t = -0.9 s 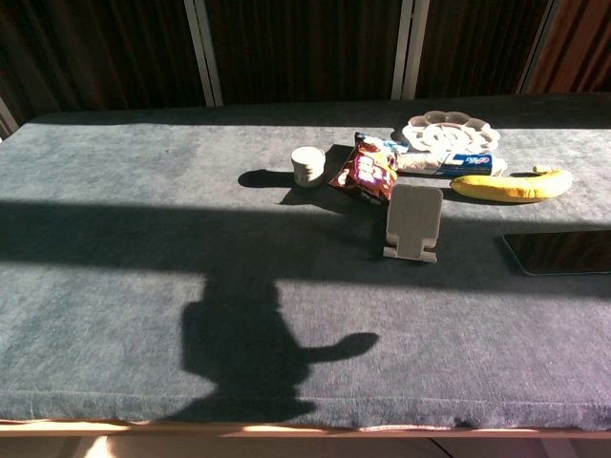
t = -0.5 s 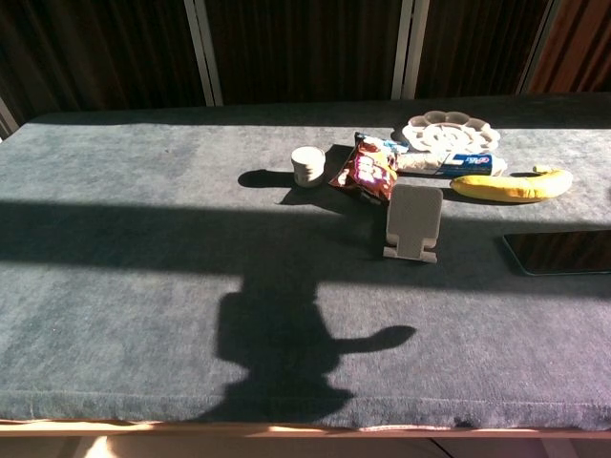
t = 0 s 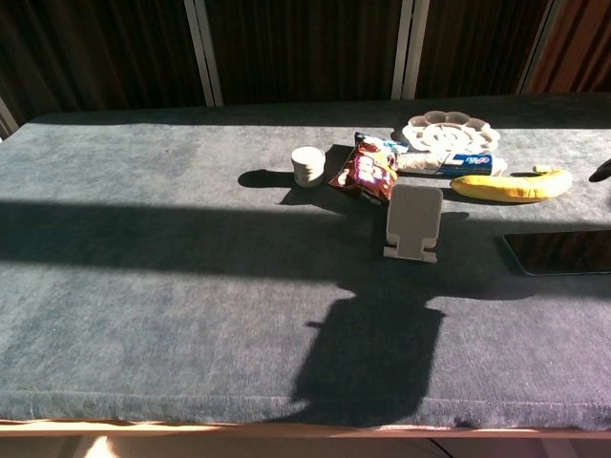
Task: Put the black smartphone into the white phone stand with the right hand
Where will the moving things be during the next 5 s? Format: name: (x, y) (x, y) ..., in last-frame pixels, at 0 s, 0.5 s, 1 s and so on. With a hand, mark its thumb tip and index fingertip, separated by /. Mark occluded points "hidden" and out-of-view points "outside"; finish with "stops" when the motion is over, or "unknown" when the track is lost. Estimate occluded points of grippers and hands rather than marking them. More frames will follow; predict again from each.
black smartphone: (581, 252) (581, 252) (581, 252) (581, 251) (581, 248) (585, 243) (592, 217) (580, 155) (506, 122) (454, 156) (427, 166)
right five-fingered robot hand: (609, 237)/(590, 179) (609, 283)/(571, 227) (608, 283)/(577, 231) (605, 279)/(582, 231) (606, 276)/(584, 227) (609, 271)/(590, 220) (609, 239)/(602, 187) (609, 153)/(588, 106) (559, 101)/(496, 73) (491, 124)/(423, 128) (464, 137)/(395, 140)

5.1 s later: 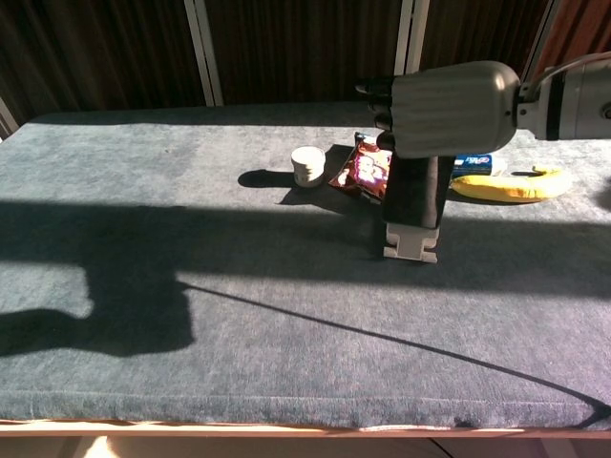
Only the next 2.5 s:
black smartphone: (420, 169) (415, 193) (414, 205) stops
right five-fingered robot hand: (456, 140)/(388, 143) (450, 165)/(383, 168) (447, 178)/(379, 180) (450, 176)/(372, 177) (463, 176)/(349, 177) (467, 178)/(354, 147)

